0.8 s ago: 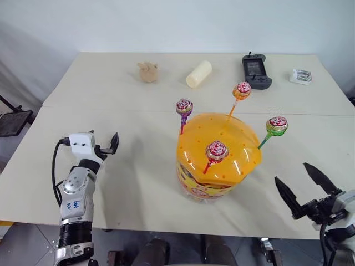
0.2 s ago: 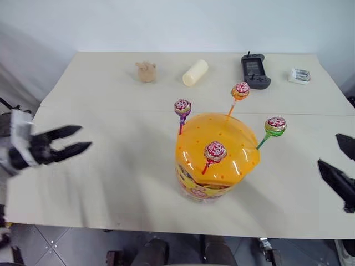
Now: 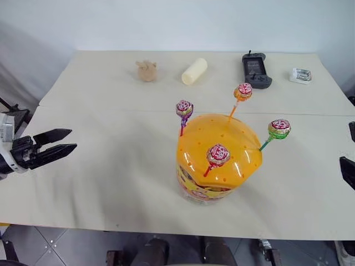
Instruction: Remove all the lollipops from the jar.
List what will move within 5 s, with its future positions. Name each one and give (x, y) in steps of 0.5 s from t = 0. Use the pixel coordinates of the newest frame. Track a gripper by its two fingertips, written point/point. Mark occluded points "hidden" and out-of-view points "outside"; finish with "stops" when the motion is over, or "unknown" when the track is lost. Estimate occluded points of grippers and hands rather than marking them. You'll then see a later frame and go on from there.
purple lollipop: (184, 112) (184, 112) (187, 112) (181, 112) (131, 134) (82, 155) (62, 164) hidden hidden (54, 169) hidden
red lollipop: (217, 157) (217, 157) (220, 155) (215, 155) (217, 156) (219, 157) (216, 156) (211, 155) (207, 155) (209, 156) (180, 93)
green lollipop: (277, 131) (277, 131) (279, 130) (273, 129) (277, 130) (280, 131) (276, 130) (270, 128) (266, 127) stops
orange lollipop: (241, 96) (241, 96) (244, 95) (238, 95) (241, 95) (244, 95) (241, 94) (235, 93) (231, 93) (233, 93) (230, 93)
left gripper: (77, 145)/(72, 130) (79, 150)/(77, 135) (156, 128)/(164, 96) (189, 125)/(195, 107) (139, 141)/(141, 129) (88, 156)/(87, 152) (84, 163)/(85, 157) (128, 158)/(137, 141) (170, 161)/(186, 135) (202, 176)/(211, 153) (190, 110)/(193, 99)
right gripper: (340, 157)/(349, 123) (347, 203)/(333, 146) outside (343, 196)/(347, 150) (324, 208)/(322, 155) (305, 220)/(297, 160) (299, 228)/(289, 166) (312, 222)/(306, 159) (321, 215)/(320, 153) (316, 208)/(319, 150) (318, 197)/(317, 136)

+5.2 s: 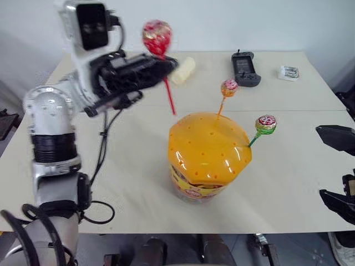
purple lollipop: hidden (57, 167) (57, 167) (54, 170) (50, 173) hidden hidden hidden (49, 171) (51, 171) (52, 171)
red lollipop: (160, 51) (87, 137) hidden hidden hidden hidden hidden hidden hidden hidden hidden
green lollipop: (264, 127) (276, 131) (276, 132) (272, 132) (267, 132) (280, 143) (295, 152) (295, 152) (292, 153) stops
orange lollipop: (227, 93) (241, 95) (241, 96) (237, 95) (233, 95) (234, 97) (233, 98) (232, 99) (234, 100) (266, 76) (340, 124)
left gripper: (175, 66)/(177, 61) (95, 141)/(94, 139) (92, 158)/(90, 151) (110, 155)/(111, 138) (128, 151)/(131, 126) (134, 156)/(138, 130) (139, 160)/(144, 134) (139, 155)/(143, 130) (130, 142)/(130, 121) (133, 142)/(134, 119) (139, 167)/(146, 137)
right gripper: (319, 191)/(316, 128) (305, 198)/(294, 141) (285, 192)/(275, 145) (264, 170)/(259, 139) (242, 149)/(243, 132) (258, 154)/(263, 146) (281, 168)/(291, 160) (283, 154)/(293, 143) (220, 122)/(225, 106) (236, 88)/(237, 79) (322, 130)/(326, 127)

